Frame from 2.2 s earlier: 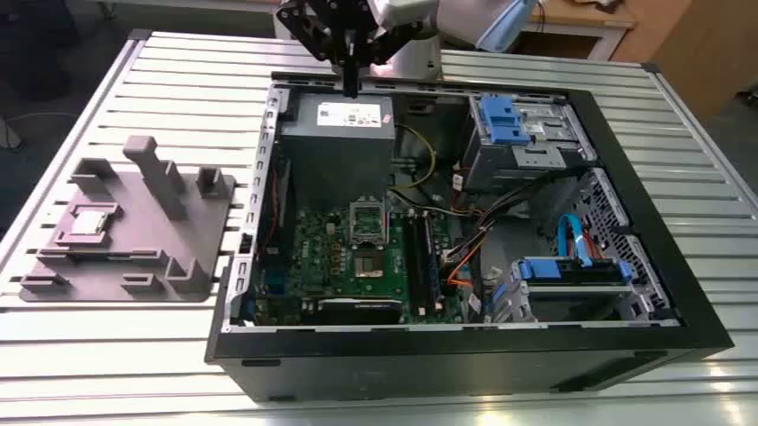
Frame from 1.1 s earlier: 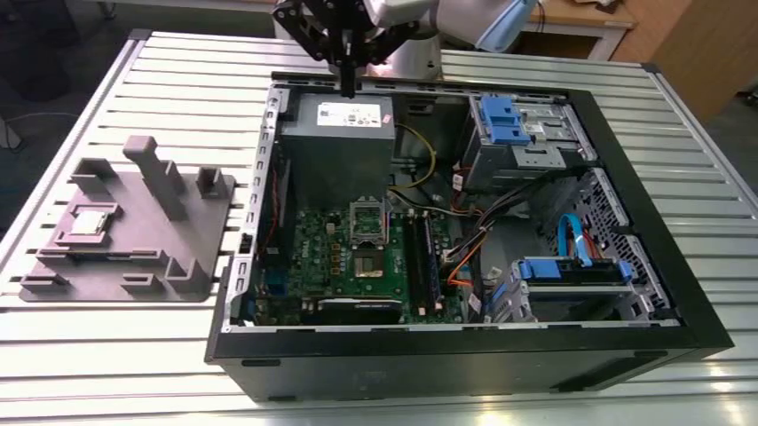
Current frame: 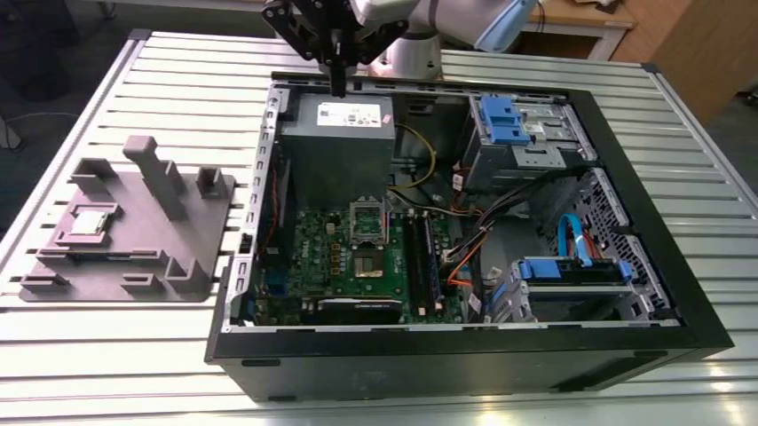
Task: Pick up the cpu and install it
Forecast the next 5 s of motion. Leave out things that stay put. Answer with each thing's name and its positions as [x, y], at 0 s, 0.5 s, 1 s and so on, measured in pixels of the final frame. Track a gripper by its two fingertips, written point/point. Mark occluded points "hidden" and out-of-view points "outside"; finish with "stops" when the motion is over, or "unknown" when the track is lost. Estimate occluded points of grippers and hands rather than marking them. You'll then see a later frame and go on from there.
gripper: [340, 97]/[339, 97] [334, 96]/[334, 96] [329, 96]/[329, 96] [322, 96]/[322, 96] [313, 96]/[313, 96] [305, 96]/[305, 96] [298, 96]/[297, 96] [291, 96]/[291, 96] stops

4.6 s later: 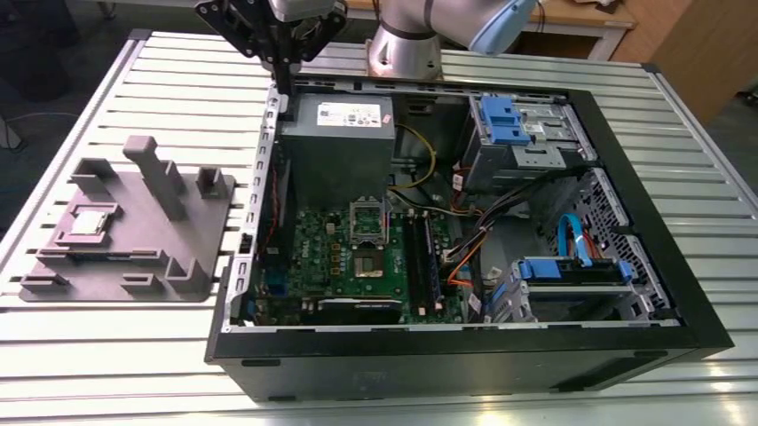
gripper: [288, 95]/[288, 95] [286, 95]/[286, 95] [283, 95]/[282, 95] [279, 95]/[279, 95] [275, 95]/[275, 95] [272, 95]/[272, 95] [269, 95]/[269, 95] [267, 95]/[267, 95] [264, 95]/[264, 95] [262, 95]/[261, 95] [257, 95]/[257, 95]

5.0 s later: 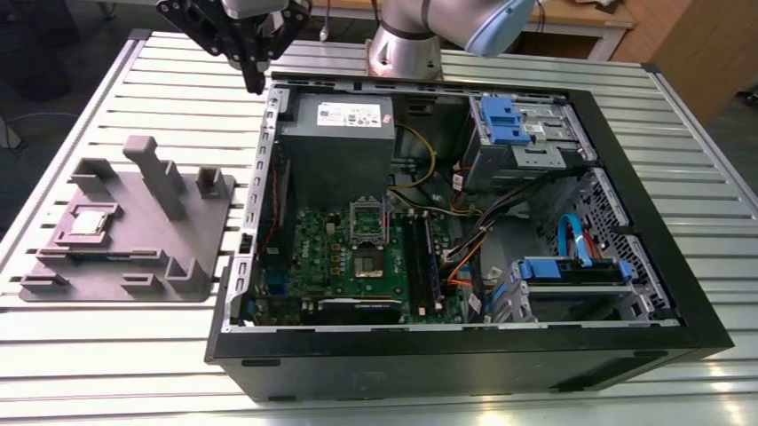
gripper: [257, 95]/[257, 95] [252, 95]/[252, 95] [245, 94]/[245, 94] [239, 94]/[239, 94] [232, 94]/[232, 94] [226, 94]/[226, 94] [222, 94]/[221, 94] [217, 94]/[217, 94] [211, 94]/[211, 94] [205, 94]/[205, 94] [196, 94]/[196, 94]

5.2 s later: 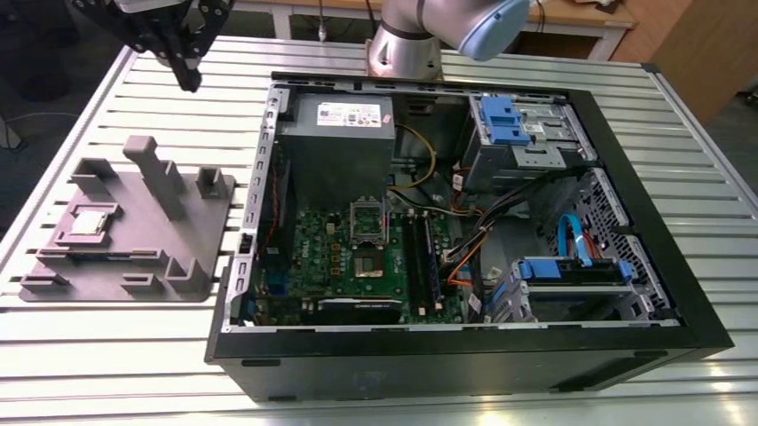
gripper: [192, 94]/[191, 94] [182, 94]/[182, 94] [174, 94]/[173, 94] [165, 95]/[165, 95] [156, 95]/[156, 95] [148, 96]/[148, 96] [139, 96]/[139, 96] [130, 97]/[129, 97] [122, 98]/[122, 98] [117, 98]/[117, 98] [111, 99]/[110, 99]

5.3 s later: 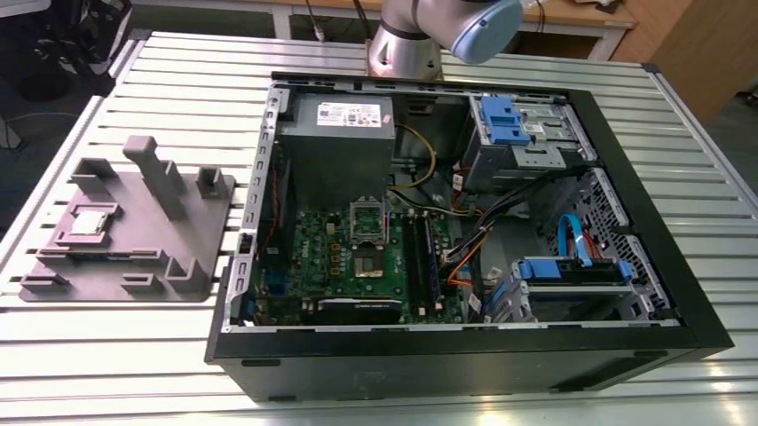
gripper: [106, 100]/[106, 100] [100, 101]/[100, 101] [94, 104]/[94, 104] [87, 106]/[87, 106] [82, 109]/[82, 109] [78, 113]/[78, 113] [73, 117]/[73, 117] [68, 120]/[68, 120] [62, 123]/[62, 123] stops

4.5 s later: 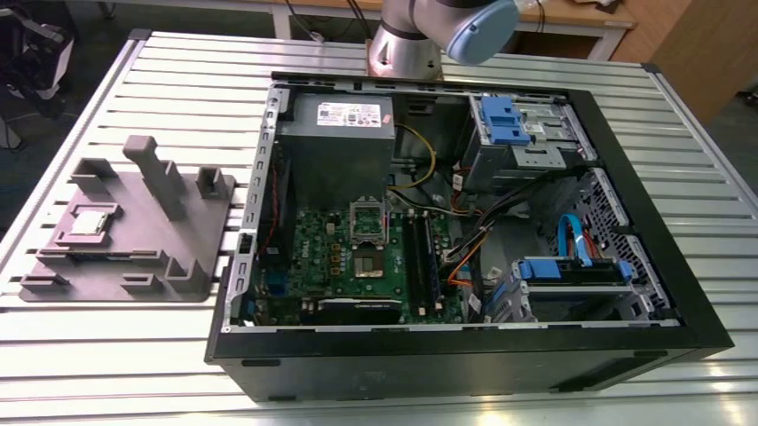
gripper: [58, 124]/[58, 124] [57, 124]/[57, 124] [57, 124]/[57, 124] [56, 126]/[56, 126] [55, 127]/[55, 127] [56, 128]/[56, 128] [56, 133]/[56, 133] [56, 138]/[56, 138] [56, 143]/[55, 143] [56, 148]/[55, 148] [55, 153]/[55, 153]

